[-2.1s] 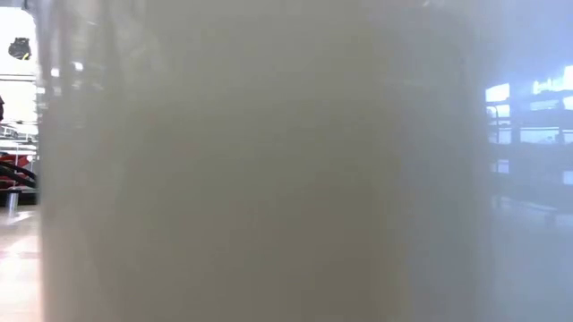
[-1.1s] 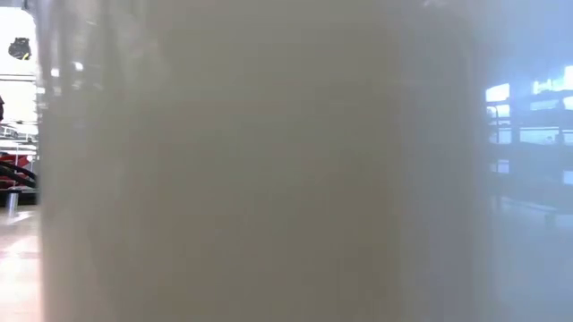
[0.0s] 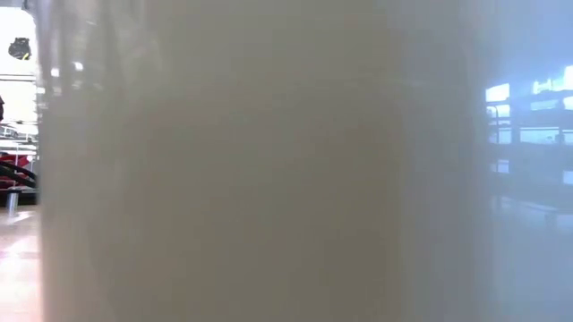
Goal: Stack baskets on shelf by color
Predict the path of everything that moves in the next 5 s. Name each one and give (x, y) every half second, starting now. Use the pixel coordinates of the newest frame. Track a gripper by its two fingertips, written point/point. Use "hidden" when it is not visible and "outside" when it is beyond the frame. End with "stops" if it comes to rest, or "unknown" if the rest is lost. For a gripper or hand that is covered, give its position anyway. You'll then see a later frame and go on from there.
white plastic basket: (318, 161) (318, 161) (318, 161) (318, 161) (320, 161) (333, 163) (345, 165) (345, 165) (330, 135) (279, 23) (321, 21)

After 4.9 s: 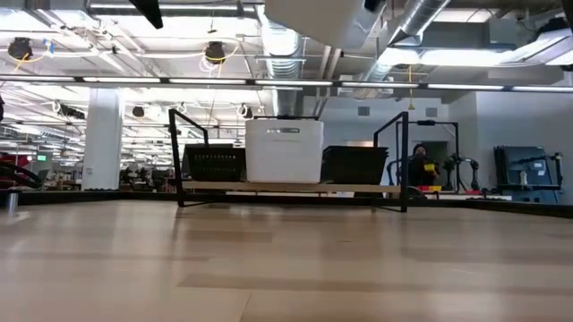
white plastic basket: (322, 14) (318, 48) (302, 75) (300, 93) (287, 95) (287, 109) (292, 117) (300, 116) (305, 108) (309, 105) (310, 108)
stack of white plastic baskets: (284, 151) (284, 151) (284, 151) (284, 151) (284, 151) (287, 151) (292, 151) (299, 151) (302, 151) stops
stack of dark perforated baskets: (353, 165) (353, 165) (353, 165) (353, 165) (353, 165) (353, 165) (356, 165) (361, 165) stops
right gripper: (351, 20)/(355, 21) (332, 57)/(336, 58) (307, 86)/(310, 88) (306, 102)/(310, 103) (297, 103)/(300, 105) (298, 115)/(301, 117) (303, 121)/(307, 123) (311, 120)/(314, 122) (311, 111)/(315, 113) (311, 105)/(315, 107) (315, 110)/(318, 112)

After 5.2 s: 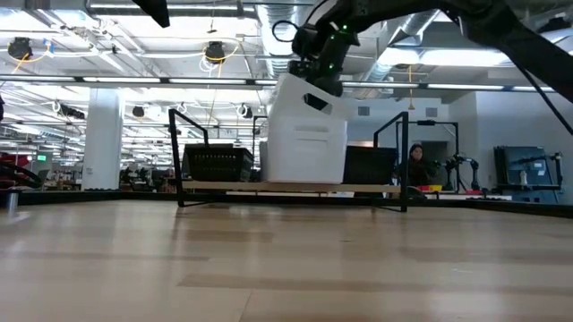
white plastic basket: (310, 110) (307, 111) (307, 119) (307, 132) (307, 136) (308, 135) (309, 135) (310, 132) (312, 129) (317, 129) (320, 124)
stack of white plastic baskets: (305, 151) (304, 151) (305, 151) (308, 151) (310, 151) (310, 152) (311, 152) (311, 152) (312, 152) (315, 151) (318, 150)
right gripper: (316, 113)/(320, 115) (316, 116)/(319, 118) (311, 121)/(315, 122) (305, 128)/(309, 129) (305, 126)/(309, 127) (309, 117)/(312, 119) (313, 109)/(316, 111) (313, 105)/(317, 107) (313, 103)/(316, 105) (321, 101)/(324, 103) (322, 103)/(325, 105)

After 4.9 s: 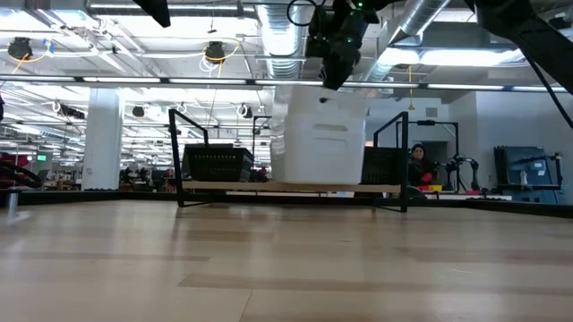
white plastic basket: (320, 123) (322, 124) (320, 131) (320, 134) (320, 134) (314, 136) (304, 138) (300, 141) (296, 144) stops
stack of white plastic baskets: (318, 150) (318, 150) (318, 151) (319, 151) (319, 151) (313, 151) (304, 152) (299, 152) (296, 153) stops
left gripper: (165, 28)/(171, 26) (170, 38)/(177, 38) (170, 30)/(177, 29) (170, 26)/(176, 25) (163, 25)/(169, 24) (157, 23)/(164, 21) (155, 20)/(162, 18) stops
right gripper: (321, 101)/(324, 103) (326, 111)/(330, 112) (311, 96)/(315, 97) (327, 74)/(330, 76) (369, 100)/(373, 102) (361, 127)/(365, 129) (317, 132)/(320, 135) (292, 121)/(296, 124) (273, 105)/(276, 108) (296, 101)/(300, 104) (366, 126)/(372, 128)

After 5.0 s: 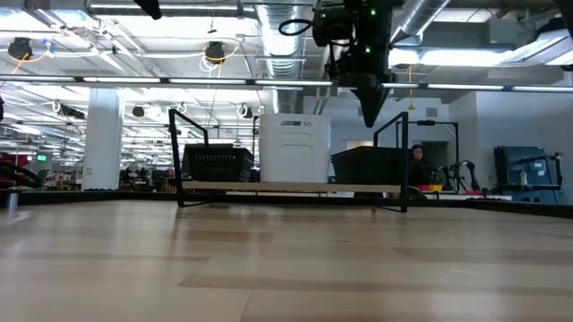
white plastic basket: (295, 145) (295, 145) (288, 145) (282, 144) (278, 144) stops
stack of white plastic baskets: (295, 153) (295, 153) (288, 153) (282, 152) (278, 152) stops
stack of dark perforated baskets: (368, 165) (368, 165) (364, 165) (360, 165) (356, 165) (356, 165) (356, 165) (356, 165) (348, 165) stops
stack of dark perforated baskets: (218, 164) (218, 164) (212, 164) (207, 164) (203, 164) stops
wooden shelf with black metal frame: (289, 172) (289, 172) (282, 172) (276, 172) (270, 172) stops
left gripper: (155, 20)/(161, 17) (155, 20)/(161, 17) (155, 20)/(161, 17) (155, 20)/(161, 17) (155, 20)/(161, 17) (155, 20)/(161, 17) (155, 20)/(161, 17) (155, 20)/(161, 17) (155, 20)/(161, 17) (142, 40)/(149, 38) (126, 65)/(133, 64)
right gripper: (366, 126)/(372, 128) (376, 154)/(381, 156) (356, 139)/(361, 141) (336, 124)/(340, 126) (329, 114)/(333, 116) (375, 121)/(380, 124) (422, 128)/(426, 131) (408, 154)/(412, 158) (380, 155)/(384, 159) (394, 130)/(397, 133) (418, 100)/(421, 103)

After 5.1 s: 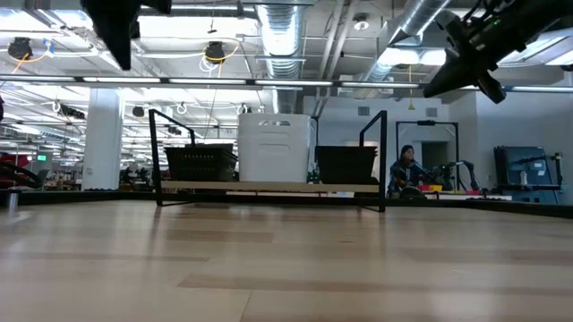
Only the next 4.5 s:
left gripper: (123, 70)/(130, 69) (87, 64)/(101, 66) (50, 59)/(71, 63) (23, 70)/(44, 75) (8, 107)/(20, 112) outside outside outside outside outside
right gripper: (423, 94)/(425, 98) (421, 92)/(424, 95) (418, 90)/(422, 93) (417, 88)/(421, 92) (417, 88)/(420, 91) (417, 83)/(421, 87) (419, 76)/(422, 80) (420, 71)/(424, 75) stops

